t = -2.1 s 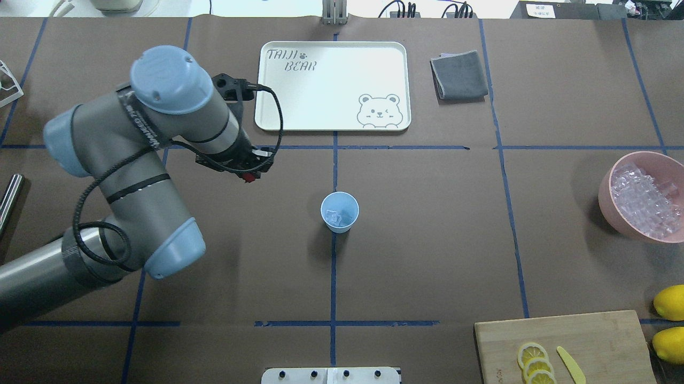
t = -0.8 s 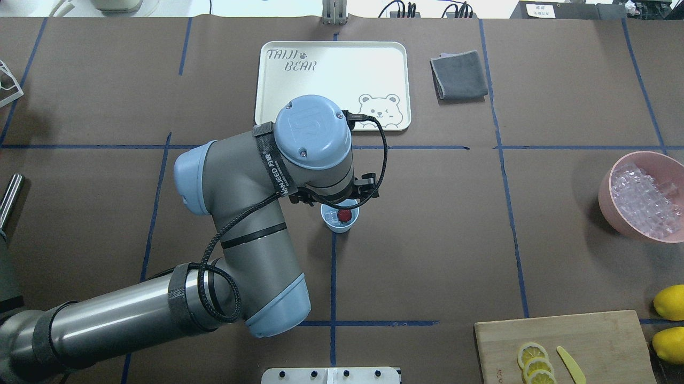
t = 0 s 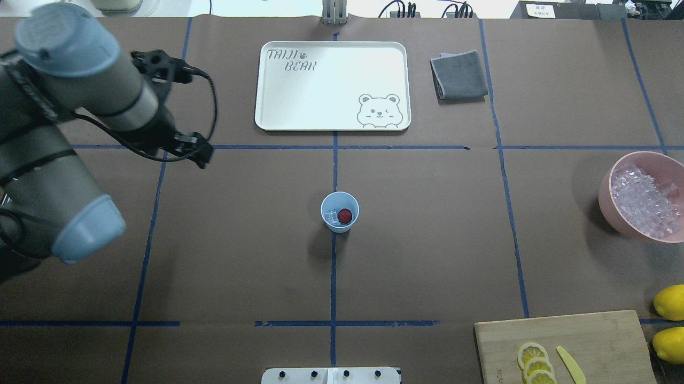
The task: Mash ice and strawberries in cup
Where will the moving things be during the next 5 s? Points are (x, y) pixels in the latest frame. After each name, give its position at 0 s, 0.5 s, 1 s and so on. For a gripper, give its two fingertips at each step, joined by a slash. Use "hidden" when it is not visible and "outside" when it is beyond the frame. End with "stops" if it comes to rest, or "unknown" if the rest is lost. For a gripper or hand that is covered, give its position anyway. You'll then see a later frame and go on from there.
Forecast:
steel muddler with black tip: (4, 211) (4, 211) (4, 211) (4, 211) (4, 211) (4, 211) (4, 211) (4, 211) (4, 212) (10, 209) (59, 156)
robot's left gripper: (162, 156)/(207, 165) outside/(30, 129) outside outside outside/(9, 171) outside/(25, 186) outside/(27, 192) outside/(31, 196) (12, 195)/(25, 197) (23, 185)/(34, 187) (71, 133)/(81, 136)

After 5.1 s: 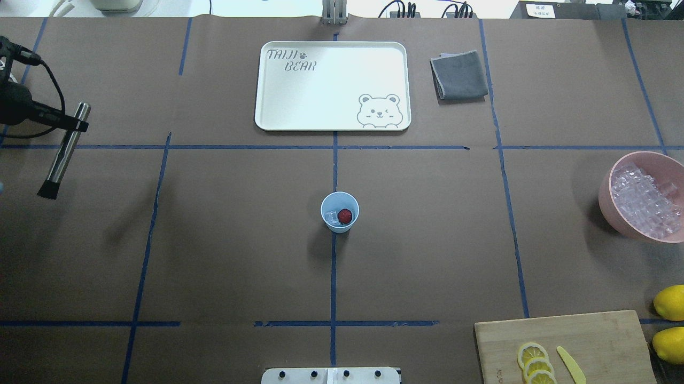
steel muddler with black tip: (64, 150) (141, 142) (217, 134) (285, 132) (320, 161) (338, 180) (342, 191) (344, 199) (346, 199) (347, 184) (350, 160)
robot's left gripper: (79, 124)/(89, 128) (134, 69)/(143, 75) (205, 66)/(211, 75) (296, 102)/(303, 116) (330, 131)/(339, 147) (342, 161)/(351, 176) (349, 175)/(358, 189) (349, 184)/(358, 197) (351, 184)/(360, 197) (355, 163)/(364, 176) (360, 135)/(370, 150)

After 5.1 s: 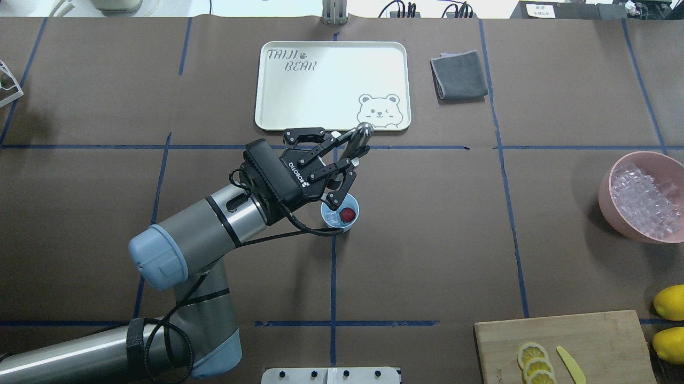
steel muddler with black tip: (351, 157) (323, 147) hidden (155, 155) (58, 142) (6, 180) (4, 191) (4, 201) (4, 209) stops
robot's left gripper: (359, 132)/(369, 147) (338, 119)/(347, 133) (290, 132)/(298, 145) (193, 132)/(201, 144) (78, 115)/(92, 123) (17, 147)/(33, 149) outside/(14, 180) (2, 189)/(15, 190) outside/(24, 190) outside outside

